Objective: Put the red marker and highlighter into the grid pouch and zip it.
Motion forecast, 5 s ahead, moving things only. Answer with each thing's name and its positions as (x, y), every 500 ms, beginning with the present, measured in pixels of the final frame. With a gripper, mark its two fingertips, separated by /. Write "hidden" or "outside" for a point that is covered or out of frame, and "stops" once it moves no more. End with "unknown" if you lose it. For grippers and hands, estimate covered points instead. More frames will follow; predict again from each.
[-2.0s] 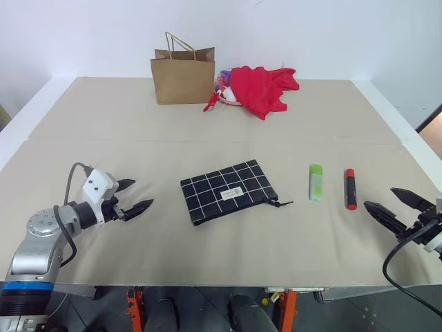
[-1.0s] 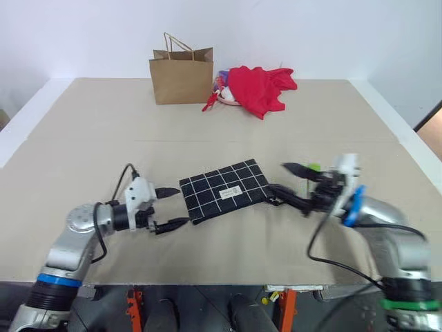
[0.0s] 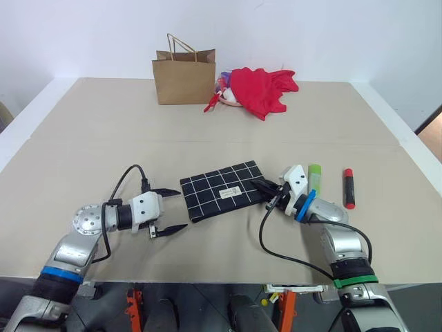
black grid pouch: (227, 191) (224, 189) (225, 184) (231, 181) (235, 187) (238, 186) (240, 186) (243, 187) stops
green highlighter: (314, 183) (313, 183) (314, 183) (319, 185) stops
red and black marker: (349, 189) (349, 188) (349, 189) (355, 192) (356, 192) (356, 193) (357, 194) hidden hidden hidden (356, 193)
left gripper: (181, 192)/(188, 225) (204, 190)/(206, 218) (208, 201)/(207, 205) (220, 195)/(210, 198) (224, 201)/(213, 205) (226, 199)/(216, 203) (230, 197)/(220, 201) (231, 198)/(221, 202) (233, 198)/(223, 202) (231, 198)/(220, 201) (229, 196)/(218, 201)
right gripper: (249, 181)/(254, 179) (246, 180)/(251, 178) (249, 183)/(257, 177) (263, 194)/(280, 173) (262, 197)/(275, 180) (240, 191)/(247, 182) (215, 188)/(217, 185) (238, 181)/(247, 173) (262, 174)/(277, 161) (300, 183)/(325, 178) (304, 190)/(327, 190)

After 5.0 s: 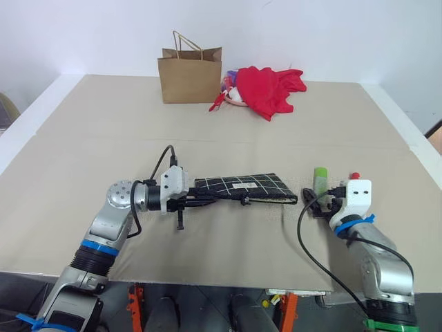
black grid pouch: (244, 189) (244, 191) (245, 191) (247, 192) (251, 194) (256, 188) (256, 196) (255, 196) (256, 198) (258, 200) (260, 201)
green highlighter: (320, 186) (310, 185) (302, 204) (300, 219) (298, 216) (274, 203) (271, 203) hidden hidden hidden hidden
red and black marker: (356, 193) (356, 196) (360, 196) (361, 195) (363, 195) (364, 196) (363, 196) (364, 194) (336, 188) (308, 182) (303, 216)
left gripper: (229, 196)/(218, 201) (229, 195)/(218, 199) (229, 198)/(218, 202) (230, 201)/(219, 204) (235, 201)/(225, 205) (242, 203)/(233, 207) stops
right gripper: (304, 190)/(327, 190) (305, 192)/(317, 190) (305, 214)/(312, 204) (308, 232)/(312, 217) (305, 228)/(308, 214) (280, 213)/(286, 201) (325, 214)/(329, 198) (353, 201)/(375, 203) (333, 197)/(347, 194) (312, 194)/(318, 185) (314, 228)/(319, 216)

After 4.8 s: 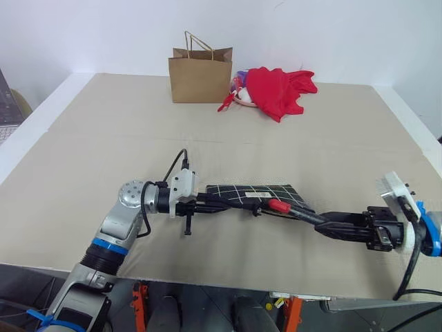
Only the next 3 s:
red and black marker: (303, 214) (304, 218) (300, 217) (293, 212) hidden hidden hidden
right gripper: (314, 228)/(319, 215) (313, 229)/(318, 217) (304, 229)/(309, 215) (296, 236)/(296, 210) (283, 237)/(280, 198) (265, 221)/(264, 202) (261, 209)/(261, 205)

